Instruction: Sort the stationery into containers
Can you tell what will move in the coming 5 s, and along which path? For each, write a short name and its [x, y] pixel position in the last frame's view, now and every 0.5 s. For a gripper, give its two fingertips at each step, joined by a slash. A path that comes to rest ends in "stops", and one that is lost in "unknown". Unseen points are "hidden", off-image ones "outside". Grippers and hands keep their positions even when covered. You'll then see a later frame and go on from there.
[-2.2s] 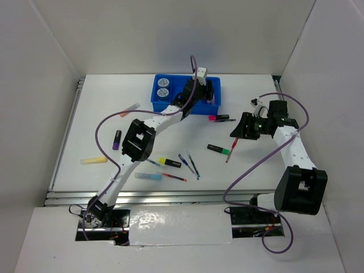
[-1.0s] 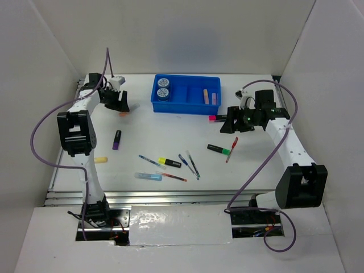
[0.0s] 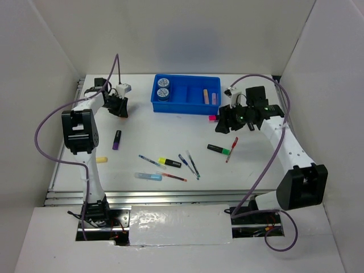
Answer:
pastel orange highlighter with clear cap: [129, 111] [138, 116] [160, 134] [170, 138] [173, 135] [174, 135] [182, 124] [210, 85] [213, 84] [209, 97] [209, 97]
robot's left gripper: [124, 115]/[128, 117] [131, 116]/[132, 119] [153, 131]/[152, 136] [162, 134]/[160, 139] [166, 129]/[164, 135] [167, 129]/[164, 134] [162, 115]/[160, 134] [123, 104]/[138, 111] [108, 115]/[125, 118] [120, 132]/[129, 142] [138, 162]/[138, 176]
robot's right gripper: [216, 130]/[225, 126] [207, 126]/[213, 118] [191, 138]/[193, 134] [184, 138]/[186, 136] [178, 139]/[182, 138] [177, 139]/[178, 138] [183, 132]/[184, 132] [216, 82]/[218, 82] [211, 91]/[213, 92] [206, 92]/[215, 93] [212, 86]/[222, 86]

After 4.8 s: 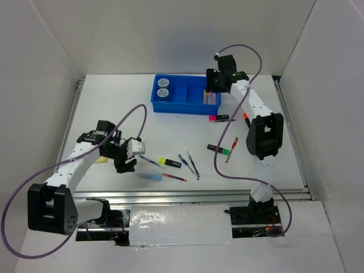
pastel blue highlighter with clear cap: [148, 176] [148, 176] [148, 176] [148, 175] [147, 160] [152, 120] [152, 108] [154, 107] [171, 100] [201, 83] [212, 86]
robot's left gripper: [134, 157]/[135, 170] [145, 163]/[143, 175] [153, 171]/[151, 181] [153, 175]/[152, 183] [151, 151]/[152, 156] [154, 107]/[158, 108] [150, 103]/[154, 101] [153, 102]/[156, 100] [147, 103]/[160, 96] [105, 103]/[123, 100] [97, 121]/[115, 121]
robot's right gripper: [207, 90]/[216, 90] [221, 100]/[231, 101] [226, 108]/[234, 110] [229, 107]/[237, 109] [234, 103]/[242, 104] [200, 108]/[206, 107] [160, 114]/[168, 114] [153, 115]/[161, 115] [157, 116]/[159, 116] [209, 91]/[212, 91] [210, 92]/[212, 92]

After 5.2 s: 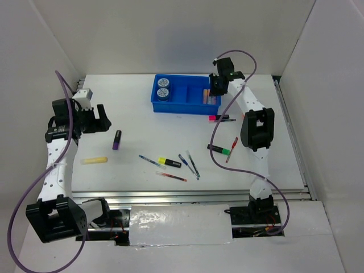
pastel yellow highlighter with clear cap: [94, 160] [94, 160] [94, 160] [94, 160] [94, 160] [95, 160] [97, 121] [117, 101] [123, 98] [127, 99] [149, 95]
robot's left gripper: [93, 123]/[111, 123] [90, 132]/[106, 131] [85, 138]/[92, 147] [97, 154]/[101, 165] [100, 151]/[103, 161] [103, 155]/[104, 159] [99, 108]/[103, 111] [111, 88]/[114, 85] [116, 91]/[119, 88] [122, 92]/[124, 89] [120, 95]/[128, 84]
robot's right gripper: [210, 95]/[212, 95] [205, 97]/[214, 97] [201, 85]/[210, 85] [206, 90]/[215, 90] [212, 93]/[222, 93] [216, 96]/[226, 96] [225, 83]/[235, 83] [161, 93]/[171, 88] [134, 111]/[145, 106] [132, 110]/[139, 106] [137, 110]/[139, 109]

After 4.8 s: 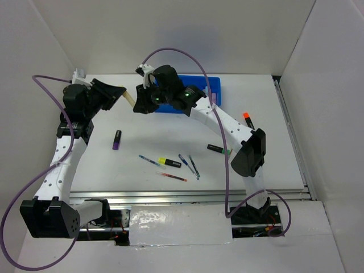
pastel yellow highlighter with clear cap: [129, 98] [187, 88] [201, 90] [210, 94] [212, 94] [212, 94] hidden hidden [212, 94] stops
black highlighter with purple cap: [117, 140] [117, 140] [117, 140] [117, 140] [117, 140] [117, 140] [117, 140] [119, 140] [141, 141] [156, 151] [160, 153]
robot's left gripper: [123, 91]/[125, 88] [92, 86]/[109, 80] [101, 118]/[119, 116] [101, 129]/[118, 130] [109, 133]/[118, 134] [110, 136]/[122, 137] [111, 147]/[121, 147] [115, 144]/[120, 144] [139, 144]/[142, 144] [153, 158]/[155, 158] [155, 159]/[157, 159]
robot's right gripper: [134, 110]/[135, 109] [187, 99]/[189, 99] [207, 91]/[209, 92] [206, 93]/[214, 94] [201, 93]/[209, 93] [202, 93]/[210, 90] [204, 97]/[213, 93] [202, 111]/[209, 101] [182, 132]/[180, 118] [167, 151]/[161, 140] [164, 154]/[161, 150]

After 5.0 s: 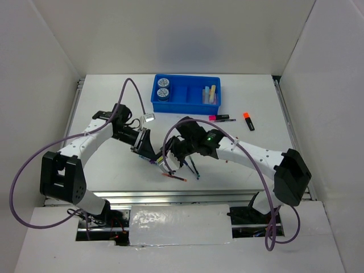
black highlighter with purple cap: [160, 153] [173, 127] [184, 89] [190, 92] [195, 95] stops
black highlighter with yellow cap: [170, 163] [170, 163] [170, 163] [170, 163] [170, 163] [170, 163] [170, 163] [170, 163] [171, 158] [163, 144] [172, 141]
robot's left gripper: [155, 159]/[157, 159] [140, 141]/[148, 142] [110, 112]/[125, 110] [112, 115]/[128, 112] [125, 123]/[139, 126] [153, 143]/[157, 150] [168, 153]/[169, 161] [168, 156]/[168, 164] [169, 155]/[169, 161] [161, 140]/[162, 145] [171, 136]/[170, 143]
robot's right gripper: [164, 154]/[161, 150] [173, 148]/[172, 146] [189, 80]/[190, 79] [188, 88]/[190, 88] [190, 91]/[199, 93] [197, 83]/[207, 85] [224, 88]/[235, 89] [228, 94]/[238, 95] [230, 94]/[240, 95] [223, 98]/[230, 98] [186, 129]/[189, 128]

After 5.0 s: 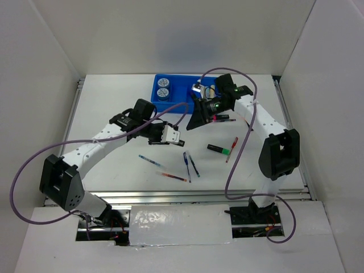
black highlighter with yellow cap: [172, 141] [177, 137] [195, 101] [205, 66] hidden hidden [197, 95] stops
black highlighter with green cap: [218, 150] [218, 150] [218, 150] [218, 150] [218, 150] [218, 150] [218, 150] [218, 150] [218, 150] [212, 150] [197, 90]
robot's left gripper: [170, 136]/[169, 143] [173, 135]/[172, 142] [166, 121]/[167, 141] [142, 107]/[156, 120] [141, 112]/[156, 123] [145, 115]/[159, 126] [174, 129]/[178, 143] [217, 135]/[215, 146] [222, 147]/[220, 157] [217, 149]/[216, 154] [198, 91]/[203, 94]
robot's right gripper: [187, 128]/[190, 128] [177, 143]/[180, 142] [184, 132]/[185, 132] [202, 71]/[204, 71] [196, 88]/[198, 88] [194, 88]/[201, 89] [231, 89]/[239, 90] [251, 118]/[258, 120] [259, 117]/[266, 120] stops

